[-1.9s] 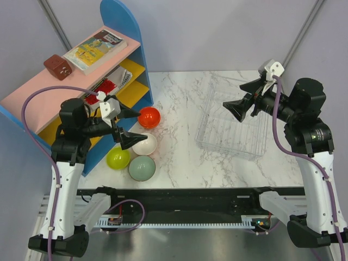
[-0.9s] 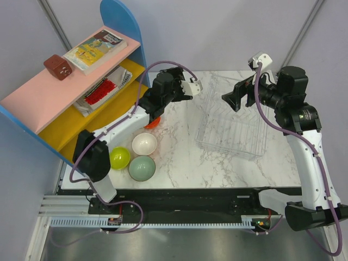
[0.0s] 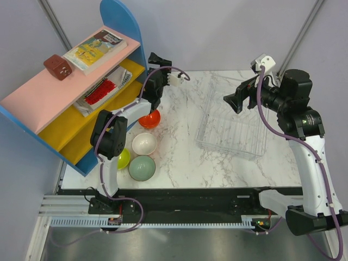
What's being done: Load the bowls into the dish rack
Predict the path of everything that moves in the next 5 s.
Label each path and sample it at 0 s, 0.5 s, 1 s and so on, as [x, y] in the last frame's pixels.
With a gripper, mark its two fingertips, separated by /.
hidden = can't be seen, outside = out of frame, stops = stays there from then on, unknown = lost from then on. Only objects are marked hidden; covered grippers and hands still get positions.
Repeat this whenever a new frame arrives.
blue, pink and yellow bookshelf: [82, 90] [79, 88] [71, 87] [64, 86] [57, 87] [53, 87] stops
robot's left gripper: [153, 54]/[153, 68] [148, 44]/[149, 58] [132, 38]/[135, 52] [121, 37]/[126, 51] [107, 43]/[112, 57] [94, 47]/[100, 60] [99, 56]/[105, 70] [131, 68]/[139, 82] [155, 89]/[164, 105] [146, 114]/[153, 131] [139, 123]/[147, 139]
robot's right gripper: [225, 97]/[241, 83] [225, 97]/[242, 84] [225, 97]/[242, 84] [225, 97]/[242, 84] [225, 97]/[242, 84] [226, 97]/[242, 85] [226, 97]/[243, 85] [227, 96]/[245, 84] [226, 94]/[244, 89] [214, 94]/[232, 88] [202, 107]/[218, 98]

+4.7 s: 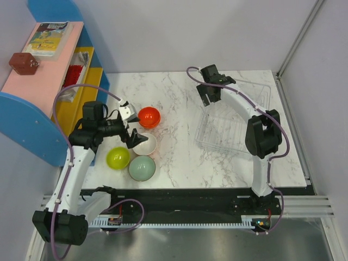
clear wire dish rack: [233, 117] [226, 116] [223, 116] [217, 122] [214, 123] [214, 124] [212, 123] [206, 122] stops
robot's left gripper: [140, 120]/[148, 137] [138, 123]/[146, 140] [137, 124]/[145, 140] [138, 124]/[145, 140] [137, 124]/[145, 140] [138, 125]/[145, 141] [138, 125]/[145, 141] [138, 125]/[145, 141] [138, 126]/[145, 141] [139, 126]/[145, 142] [133, 121]/[143, 134]
robot's right gripper: [210, 102]/[226, 95] [195, 118]/[209, 106] [187, 134]/[197, 120] [182, 151]/[187, 134] [188, 143]/[193, 126] [195, 100]/[208, 88] [187, 98]/[200, 88] [174, 99]/[186, 88] [178, 97]/[191, 86] [188, 118]/[198, 101] [177, 142]/[181, 124]

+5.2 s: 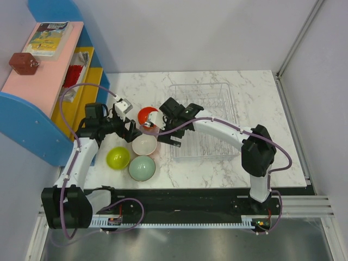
orange bowl: [149, 117] [149, 117] [149, 117] [149, 117] [149, 117] [149, 117] [149, 117] [148, 116] [153, 111] [164, 112] [171, 114]
robot's left gripper: [130, 121]/[142, 132] [126, 119]/[139, 129] [132, 105]/[143, 112] [133, 107]/[144, 112] [132, 107]/[142, 112] [136, 111]/[144, 115] [141, 113]/[143, 114] [141, 111]/[141, 112] [147, 104]/[147, 104] [165, 105]/[165, 105] [167, 104]/[167, 104]
robot's right gripper: [173, 144]/[176, 126] [176, 141]/[180, 123] [194, 111]/[205, 94] [195, 108]/[208, 91] [194, 108]/[207, 92] [195, 108]/[207, 91] [195, 107]/[208, 91] [195, 107]/[208, 91] [190, 105]/[204, 92] [181, 108]/[189, 106] [181, 108]/[185, 110]

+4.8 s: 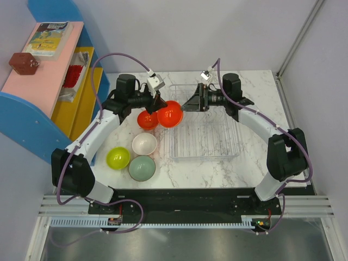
orange bowl: [170, 114] [172, 113] [175, 114] [175, 112] [175, 112] [176, 117] [203, 97] [227, 95] [220, 103] [216, 103] hidden
robot's left gripper: [167, 104]/[167, 104] [168, 103]/[168, 103] [172, 103]/[172, 103] [172, 101]/[172, 102] [172, 101]/[172, 101] [162, 91]/[173, 106] [133, 102]/[145, 112] [136, 117]/[145, 128] stops
robot's right gripper: [181, 109]/[186, 110] [181, 109]/[185, 110] [181, 109]/[184, 111] [181, 110]/[183, 112] [181, 110]/[182, 112] [181, 116]/[184, 118] [202, 96]/[213, 95] [221, 94]/[235, 91] [213, 102]/[226, 97] [209, 103]/[222, 97] [210, 102]/[223, 96]

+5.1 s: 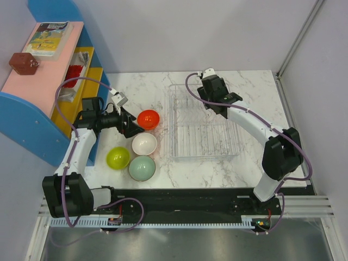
orange bowl: [148, 120] [148, 120] [148, 120] [148, 120] [148, 120] [148, 120] [148, 120] [148, 120] [149, 120] [150, 120] [158, 107]
robot's left gripper: [136, 119]/[144, 129] [136, 119]/[144, 129] [136, 119]/[144, 129] [136, 119]/[144, 129] [135, 118]/[143, 129] [135, 119]/[143, 129] [132, 117]/[142, 123] [136, 113]/[147, 119] [142, 117]/[145, 119] [144, 117]/[144, 117] [157, 101]/[157, 101]
robot's right gripper: [210, 101]/[223, 95] [209, 104]/[222, 98] [208, 106]/[221, 100] [207, 108]/[219, 101] [205, 110]/[217, 104] [202, 113]/[217, 105] [200, 107]/[217, 98] [200, 104]/[217, 96] [200, 102]/[218, 94] [197, 103]/[215, 96] [190, 105]/[202, 103]

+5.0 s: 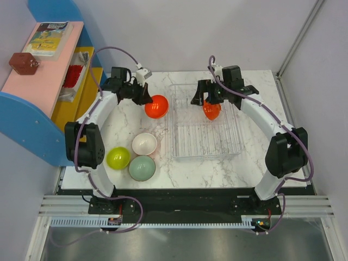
orange bowl: [157, 107] [169, 109] [173, 110] [177, 112] [179, 111] [179, 111] [181, 113] [181, 114] [184, 113] [190, 100] hidden
robot's left gripper: [153, 101]/[153, 101] [169, 101]/[169, 101] [170, 101]/[170, 101] [176, 102]/[176, 102] [176, 101]/[176, 101] [177, 100]/[177, 100] [179, 103]/[179, 103] [179, 104]/[179, 104] [171, 93]/[181, 108] [136, 102]/[148, 111] [112, 115]/[127, 121]
robot's right gripper: [191, 103]/[205, 101] [186, 108]/[193, 109] [185, 106]/[190, 108] [185, 107]/[188, 110] [184, 111]/[186, 113] [182, 113]/[185, 115] [182, 113]/[185, 115] [183, 113]/[185, 115] [184, 114]/[186, 116] [191, 96]/[201, 96] [190, 93]/[203, 88]

